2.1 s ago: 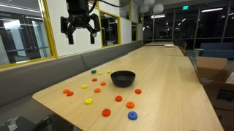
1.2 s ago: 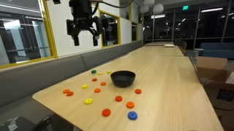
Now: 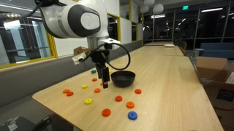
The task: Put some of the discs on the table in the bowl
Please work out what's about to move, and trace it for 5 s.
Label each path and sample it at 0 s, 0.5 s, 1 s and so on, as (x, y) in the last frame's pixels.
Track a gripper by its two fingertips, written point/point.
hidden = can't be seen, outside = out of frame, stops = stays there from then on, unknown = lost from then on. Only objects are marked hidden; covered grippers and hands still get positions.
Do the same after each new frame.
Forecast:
red disc: (118, 99) (118, 99) (118, 99) (118, 99) (118, 99) (118, 99) (119, 98) (122, 90) (121, 75) (118, 67) (122, 74)
gripper: (106, 87)/(101, 79) (111, 100)/(108, 89) (117, 103)/(114, 93) (123, 105)/(119, 95) (121, 104)/(118, 94) (120, 104)/(117, 96) (119, 101)/(118, 97) (123, 95)/(122, 91) (122, 75)/(120, 72) (118, 67)/(116, 64) (123, 71)/(122, 67)

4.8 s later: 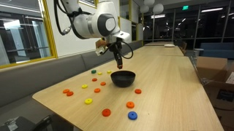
red disc: (120, 66) (123, 80) stops
gripper: (121, 69)/(119, 65) (127, 76)/(124, 69) (130, 83)/(128, 75) (128, 89)/(127, 80) (132, 87)/(132, 79) (137, 92)/(137, 84) (140, 94)/(139, 86) (138, 95)/(138, 87) (138, 95)/(138, 87) (138, 95)/(138, 88) (138, 93)/(138, 90)

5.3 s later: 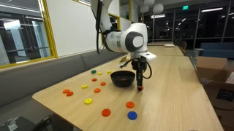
red disc: (140, 88) (133, 81) (125, 75) (118, 70) (123, 73) (124, 80) hidden hidden hidden hidden hidden
gripper: (140, 91)/(140, 87) (134, 77)/(133, 74) (116, 70)/(116, 67) (118, 72)/(118, 68) (123, 75)/(123, 68) (125, 82)/(125, 74) (121, 96)/(123, 85) (119, 105)/(123, 93) (118, 107)/(123, 94) (125, 111)/(129, 98) (128, 113)/(132, 100)

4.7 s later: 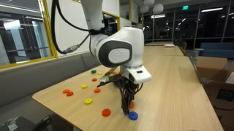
orange disc: (130, 105) (130, 105) (130, 105) (130, 105) (130, 104) (131, 102) (132, 90) (129, 75) (125, 70) (122, 69) hidden
gripper: (127, 112)/(132, 100) (128, 113)/(132, 100) (129, 112)/(132, 100) (128, 110)/(131, 98) (130, 109)/(131, 100) (131, 105)/(132, 100) (132, 93)/(132, 89) (130, 77)/(129, 74) (125, 72)/(124, 68) (126, 74)/(124, 67) (136, 83)/(135, 76)

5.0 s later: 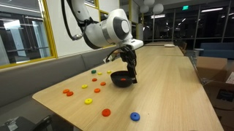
blue disc: (135, 116) (135, 116) (135, 116) (135, 116) (135, 116) (135, 116) (135, 116) (135, 116) (135, 116) (137, 115) (136, 104)
gripper: (136, 83)/(135, 76) (133, 95)/(135, 86) (126, 102)/(134, 90) (118, 103)/(130, 93) (121, 108)/(136, 99) (122, 114)/(139, 105) (122, 119)/(140, 111) (123, 121)/(140, 113) (125, 121)/(140, 115) (131, 118)/(139, 114) (137, 107)/(144, 102)

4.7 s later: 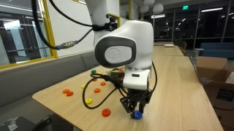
blue disc: (137, 115) (135, 94) (132, 73) (127, 63) (123, 62) hidden hidden hidden hidden hidden hidden
gripper: (133, 117)/(140, 112) (139, 94)/(144, 89) (135, 72)/(137, 68) (122, 63)/(124, 59) (123, 67)/(125, 62) (121, 71)/(125, 63) (117, 75)/(116, 68) (108, 85)/(106, 77) (101, 92)/(108, 82) (97, 100)/(110, 91) (95, 105)/(111, 97)

